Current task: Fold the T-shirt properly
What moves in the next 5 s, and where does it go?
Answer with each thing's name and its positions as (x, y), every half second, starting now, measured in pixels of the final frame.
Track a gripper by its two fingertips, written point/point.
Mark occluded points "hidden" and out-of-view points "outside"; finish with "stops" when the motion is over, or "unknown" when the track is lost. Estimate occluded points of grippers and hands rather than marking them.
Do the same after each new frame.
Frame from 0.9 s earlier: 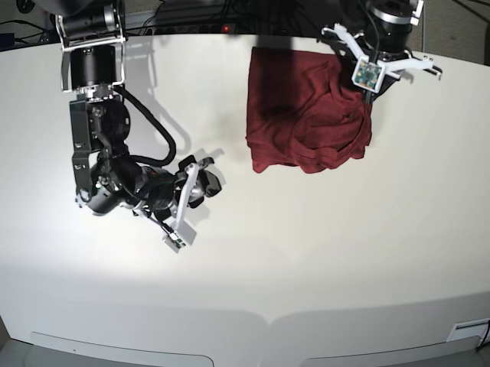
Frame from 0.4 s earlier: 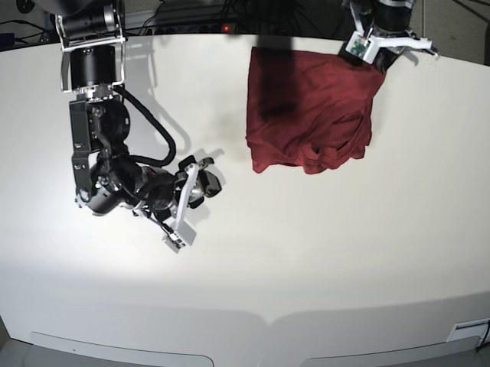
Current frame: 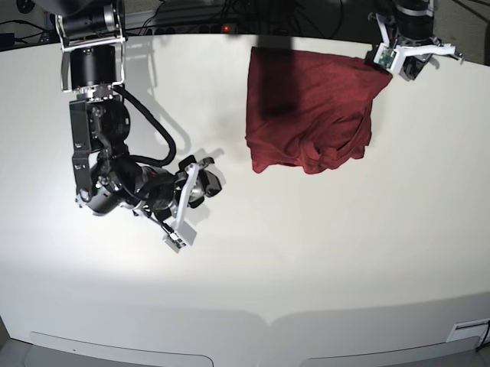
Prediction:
dark red T-shirt: (310, 108) (310, 108) (310, 108) (310, 108) (318, 113) (330, 119) (331, 119) (332, 119) (332, 119) (322, 123) (314, 127)
robot's left gripper: (409, 77)/(409, 77) (369, 134)/(354, 125) (344, 155)/(330, 144) (356, 152)/(346, 141) (355, 158)/(355, 158) (398, 172)/(397, 171) (442, 178)/(428, 176) (392, 135)/(391, 135) (372, 64)/(372, 64) (375, 80)/(375, 80) (380, 140)/(380, 140)
robot's right gripper: (228, 197)/(214, 208) (228, 197)/(214, 208) (229, 194)/(215, 206) (228, 193)/(214, 204) (228, 193)/(214, 204) (228, 193)/(214, 204) (230, 196)/(216, 208) (264, 224)/(264, 224) (315, 210)/(315, 210) (300, 188)/(300, 188) (260, 145)/(260, 145)

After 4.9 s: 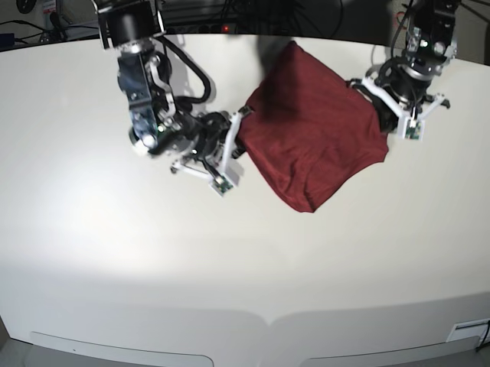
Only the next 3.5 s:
dark red T-shirt: (313, 128) (320, 124) (326, 121) (332, 118) stops
robot's left gripper: (380, 127)/(380, 127) (384, 153)/(384, 153) (398, 153)/(398, 153) (416, 151)/(416, 151) (419, 78)/(419, 78) outside outside outside
robot's right gripper: (264, 155)/(264, 155) (267, 111)/(267, 111) (307, 99)/(307, 99) (254, 143)/(254, 143) (161, 92)/(161, 92) (143, 1)/(143, 1) outside outside

